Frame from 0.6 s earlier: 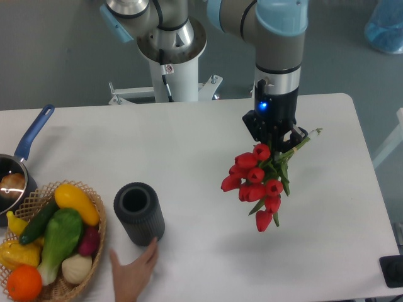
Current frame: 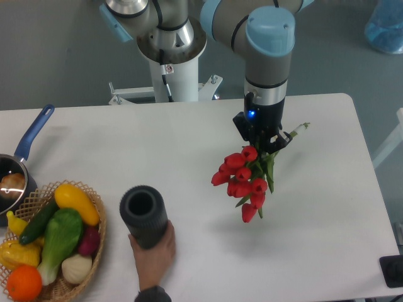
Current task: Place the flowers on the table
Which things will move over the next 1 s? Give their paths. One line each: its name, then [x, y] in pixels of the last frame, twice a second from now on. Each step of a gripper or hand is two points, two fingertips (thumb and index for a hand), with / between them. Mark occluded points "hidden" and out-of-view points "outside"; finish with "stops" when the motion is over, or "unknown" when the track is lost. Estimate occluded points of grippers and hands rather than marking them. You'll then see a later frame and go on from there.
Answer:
red tulip bouquet: [249, 175] [245, 171] [231, 174]
dark ribbed cylindrical vase: [144, 216] [159, 237] [159, 237]
human hand: [130, 235]/[169, 221] [149, 263]/[190, 252] outside
gripper: [260, 158]/[258, 156] [257, 152]/[255, 150] [261, 162]/[233, 144]

